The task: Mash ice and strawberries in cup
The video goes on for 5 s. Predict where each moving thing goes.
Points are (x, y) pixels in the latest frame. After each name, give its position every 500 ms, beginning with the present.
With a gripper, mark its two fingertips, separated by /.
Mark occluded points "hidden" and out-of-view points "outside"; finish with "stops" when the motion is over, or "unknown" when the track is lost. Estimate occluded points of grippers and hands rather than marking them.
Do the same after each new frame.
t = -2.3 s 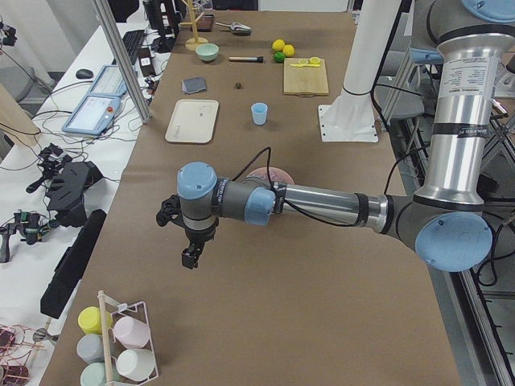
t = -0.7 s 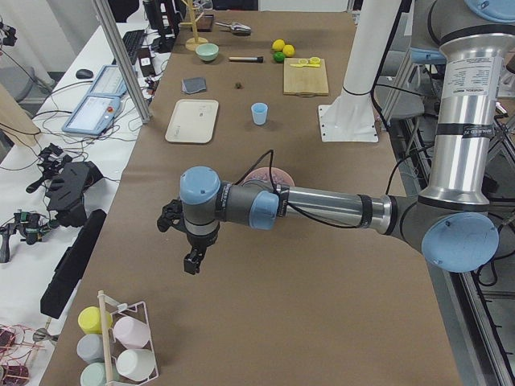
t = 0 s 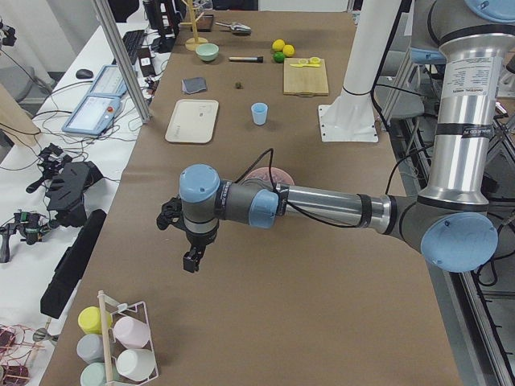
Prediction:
robot's left gripper: (196, 269)/(210, 244) (199, 272)/(213, 246) (200, 274)/(214, 247) (199, 272)/(213, 246) (196, 270)/(210, 244) (194, 269)/(209, 243) (197, 268)/(211, 243) (211, 244)/(221, 219) (242, 211)/(245, 189) (259, 197)/(259, 178) (263, 191)/(263, 173)

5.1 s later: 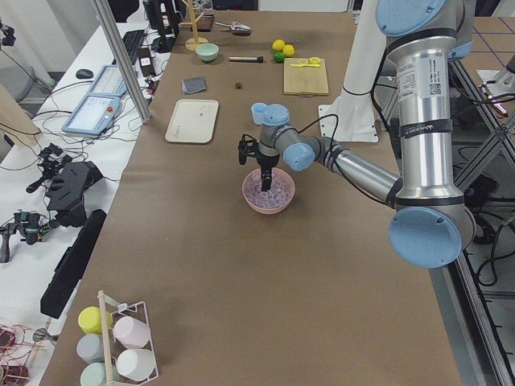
clear ice cube: (271, 200) (271, 200) (271, 200) (271, 200) (271, 200) (271, 200) (271, 200) (271, 199) (270, 197) (266, 192) (262, 182)
robot's left gripper: (263, 191)/(263, 173) (260, 194)/(260, 178) (261, 196)/(260, 180) (265, 199)/(264, 183) (269, 203)/(268, 187) (272, 201)/(270, 187) (272, 203)/(271, 189) (271, 203)/(270, 191) (270, 198)/(270, 193) (267, 197)/(266, 192) (261, 184)/(260, 179)

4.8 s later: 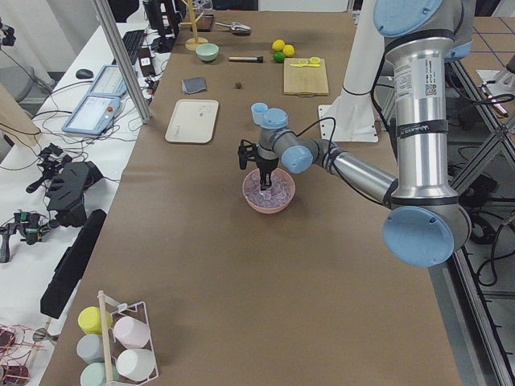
clear ice cube: (264, 189) (258, 170) (255, 131) (254, 108) (257, 107) (259, 106) hidden hidden hidden hidden hidden
robot's left gripper: (263, 191)/(262, 186) (255, 166)/(254, 160) (250, 122)/(250, 117) (252, 107)/(252, 101) (256, 107)/(256, 102) (258, 107)/(257, 102) (258, 108)/(257, 98) (259, 109)/(258, 93) (253, 122)/(258, 108) (243, 146)/(254, 133) (236, 162)/(249, 149)

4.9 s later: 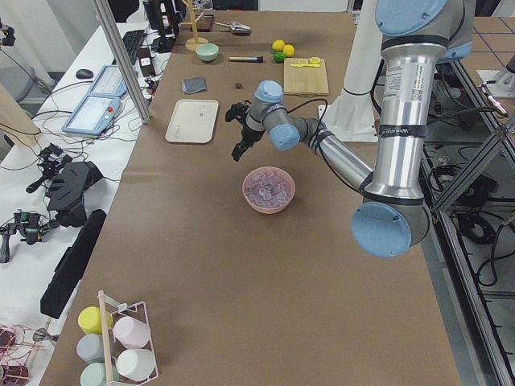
clear ice cube: (258, 195) (258, 195) (258, 195) (258, 195) (258, 195) (258, 195) (258, 195) (257, 194) (255, 191) (251, 173) (245, 143)
robot's left gripper: (236, 160)/(249, 147) (242, 175)/(255, 161) (244, 186)/(256, 172) (250, 191)/(262, 177) (255, 195)/(266, 183) (258, 199)/(268, 188) (261, 198)/(269, 189) (263, 196)/(266, 193) (263, 195)/(266, 191) (253, 182)/(256, 179) (233, 145)/(235, 141)

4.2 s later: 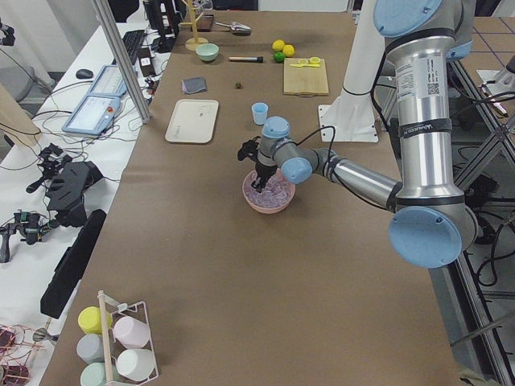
clear ice cube: (253, 189) (248, 159) (243, 129) (240, 104) (249, 104) (257, 104) hidden hidden hidden hidden hidden
robot's left gripper: (259, 192)/(262, 189) (244, 166)/(246, 162) (231, 129)/(233, 125) (244, 108)/(245, 104) (260, 105)/(261, 102) (263, 107)/(264, 103) (263, 109)/(265, 102) (257, 111)/(261, 97) (245, 135)/(252, 122) (256, 168)/(261, 153) (258, 196)/(258, 179)

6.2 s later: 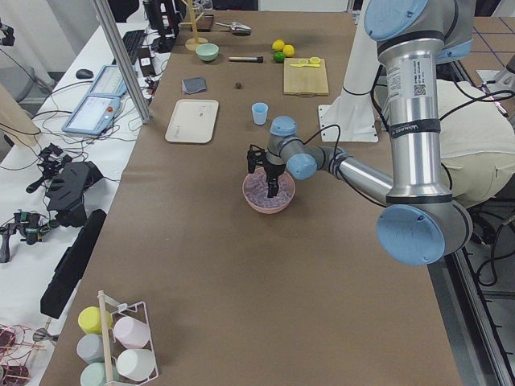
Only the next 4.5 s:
clear ice cube: (268, 198) (268, 198) (268, 198) (268, 198) (268, 197) (267, 196) (258, 177) (250, 156) (251, 130) (252, 105)
robot's left gripper: (270, 198)/(269, 184) (271, 200)/(269, 189) (271, 201)/(270, 191) (272, 201)/(271, 192) (272, 200)/(272, 195) (269, 199)/(268, 195) (260, 192)/(260, 188) (251, 153)/(251, 148) (250, 113)/(251, 109) (255, 107)/(255, 103)

